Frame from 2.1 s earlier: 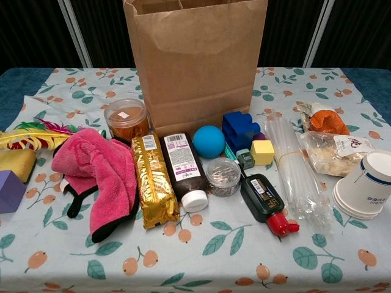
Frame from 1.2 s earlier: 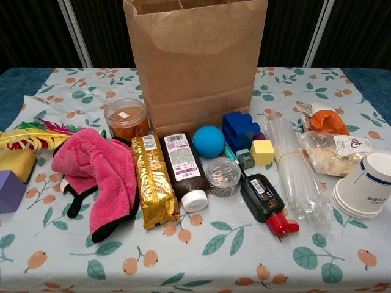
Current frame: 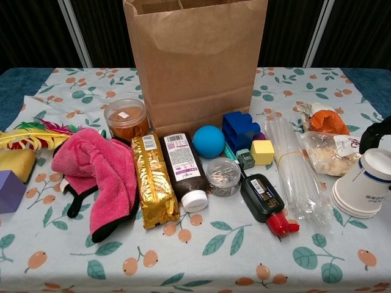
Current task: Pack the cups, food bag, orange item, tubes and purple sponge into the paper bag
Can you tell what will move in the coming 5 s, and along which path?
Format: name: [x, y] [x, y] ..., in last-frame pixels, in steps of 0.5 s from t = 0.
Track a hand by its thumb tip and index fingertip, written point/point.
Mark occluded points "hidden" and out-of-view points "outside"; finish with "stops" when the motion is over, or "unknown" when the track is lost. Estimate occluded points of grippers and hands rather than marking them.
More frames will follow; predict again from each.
stack of white paper cups: [364, 184] [372, 133] hidden hidden hidden hidden hidden hidden hidden hidden hidden
clear food bag: [339, 154] [342, 153] [342, 153] [342, 153] [342, 153] [342, 153] [342, 153] [342, 153] [342, 153] [342, 153] [346, 151]
right robot hand: [390, 183]/[362, 153] [390, 132]/[385, 101] outside outside outside outside outside outside [370, 165]/[371, 127] [355, 171]/[358, 135] [358, 161]/[368, 145]

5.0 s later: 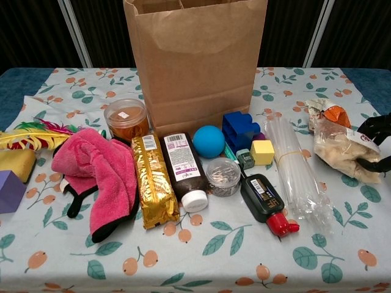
clear food bag: [346, 151] [365, 38] hidden [209, 2] [208, 2] [203, 2] [191, 4] hidden hidden hidden hidden
right robot hand: [358, 161]/[368, 145] outside outside outside outside [238, 2]/[220, 0] [228, 3]/[210, 0] outside outside [365, 114]/[362, 79] [351, 121]/[349, 88]

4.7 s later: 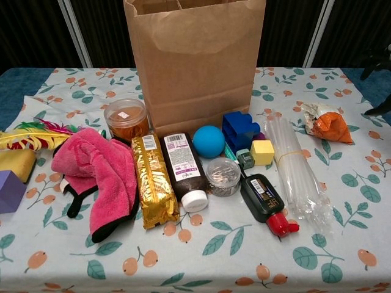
orange and white packet: [327, 124] [327, 124] [327, 118] hidden hidden [216, 1] [214, 2] hidden hidden hidden hidden
right robot hand: [365, 114]/[362, 79] [339, 128]/[338, 97] [322, 126]/[325, 100] outside outside outside outside outside outside outside [338, 149]/[268, 118]

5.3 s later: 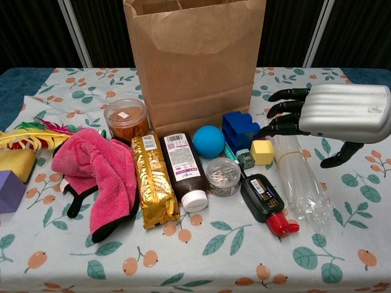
bundle of clear plastic tubes: [298, 172] [298, 172] [298, 172] [297, 166] [299, 134] hidden hidden hidden [193, 4] stops
right robot hand: [321, 165]/[253, 138] [318, 176]/[256, 150] [321, 183]/[262, 159] [313, 169]/[280, 158] [323, 136]/[280, 120] outside outside outside outside outside outside

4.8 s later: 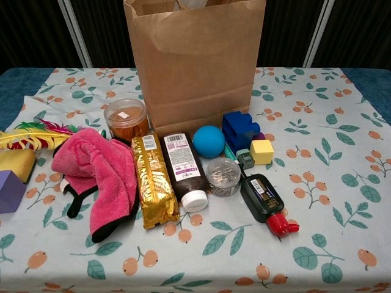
purple sponge block: [9, 192] [9, 192] [9, 192] [9, 192] [9, 192] [9, 192] [9, 192] [7, 193] [3, 174] hidden hidden
left robot hand: outside outside outside outside [0, 195]/[2, 157] [0, 200]/[6, 164] [0, 203]/[10, 165] [0, 204]/[1, 172] outside outside outside

